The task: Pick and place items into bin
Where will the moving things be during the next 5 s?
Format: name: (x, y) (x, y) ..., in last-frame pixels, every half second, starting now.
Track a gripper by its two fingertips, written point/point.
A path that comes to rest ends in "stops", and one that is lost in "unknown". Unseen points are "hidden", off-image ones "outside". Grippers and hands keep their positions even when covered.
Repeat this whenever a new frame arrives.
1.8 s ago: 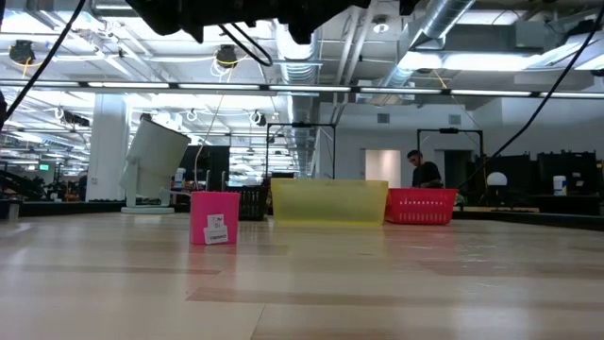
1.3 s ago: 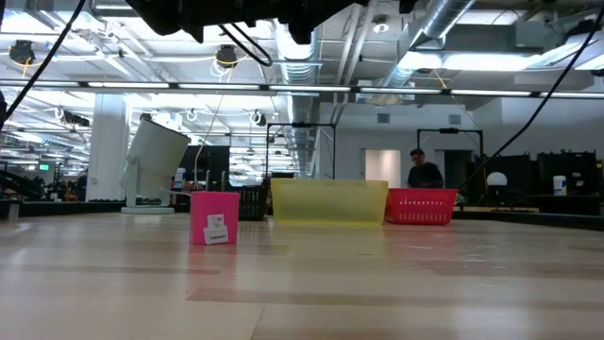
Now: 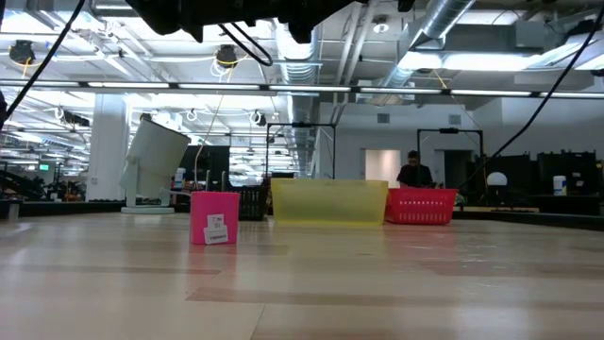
robot's left gripper: outside outside (363, 1)/outside (343, 80)/(347, 75) (298, 104)/(302, 102) (256, 129)/(260, 131) (240, 146)/(242, 148) (239, 147)/(239, 150) (240, 151)/(239, 154) (236, 161)/(236, 165) (232, 185)/(233, 195)
robot's right gripper: outside outside outside outside outside outside outside outside/(368, 1) (354, 13)/(356, 23) stops

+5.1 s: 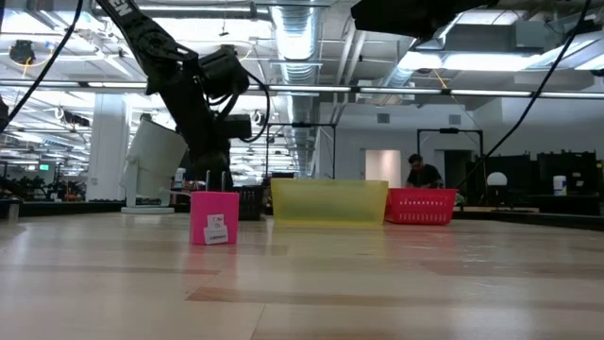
robot's left gripper: (231, 187)/(231, 197) (236, 180)/(235, 190) (245, 127)/(247, 132) (215, 32)/(215, 15) (188, 47)/(176, 21) (186, 66)/(178, 43) (199, 98)/(197, 77) (225, 133)/(234, 123) (204, 122)/(213, 107) (222, 142)/(237, 134) (228, 172)/(246, 172)
robot's right gripper: (352, 14)/(355, 24) (352, 14)/(355, 24) (352, 15)/(356, 27) (356, 29)/(360, 44) (315, 11)/(323, 27) (313, 61)/(323, 71) (313, 59)/(325, 71) (316, 66)/(326, 77) (317, 49)/(328, 60) (321, 62)/(331, 70) (321, 62)/(331, 69)

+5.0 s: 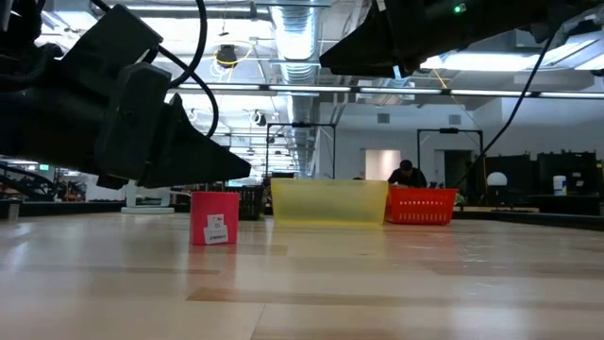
pink plug charger: (214, 216) (214, 216) (214, 216) (214, 216) (213, 216) (216, 170) (219, 125) (222, 93) (224, 119) (230, 147) (235, 171)
robot's left gripper: (228, 172)/(246, 172) (228, 189)/(245, 188) (221, 212)/(236, 214) (225, 217)/(240, 220) (227, 219)/(239, 222) (231, 212)/(243, 213) (243, 176)/(258, 177) (225, 87)/(236, 87) (226, 124)/(237, 124) (235, 156)/(246, 157) (234, 187)/(245, 189)
robot's right gripper: (321, 62)/(331, 69) (321, 62)/(331, 69) (321, 62)/(331, 70) (321, 62)/(331, 70) (322, 64)/(331, 72) (322, 64)/(332, 72) (323, 69)/(333, 76) (324, 67)/(333, 74) (324, 67)/(333, 74) (324, 67)/(333, 74) (326, 73)/(335, 79)

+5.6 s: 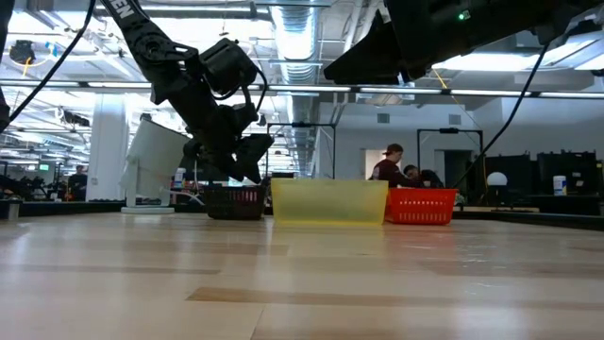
robot's left gripper: (243, 180)/(258, 183) (246, 158)/(261, 162) (202, 73)/(219, 76) (189, 82)/(193, 75) (180, 69)/(178, 59) (179, 89)/(176, 79) (177, 98)/(174, 88) (166, 138)/(162, 134) (155, 162)/(149, 163) (160, 115)/(154, 106) (159, 83)/(155, 67)
robot's right gripper: (326, 75)/(334, 80) (329, 78)/(335, 78) (346, 112)/(351, 105) outside outside (523, 21)/(489, 47) (507, 60)/(480, 79) stops

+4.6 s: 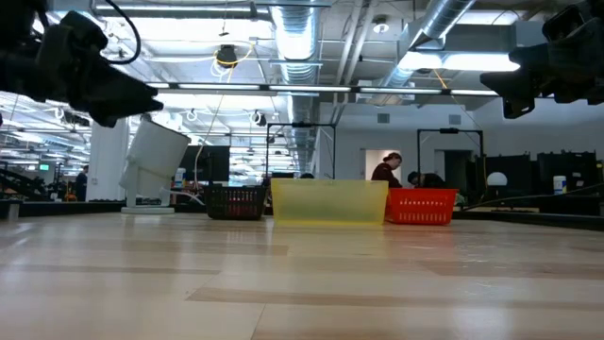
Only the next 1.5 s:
robot's left gripper: (161, 108)/(155, 97) (159, 87)/(155, 73) stops

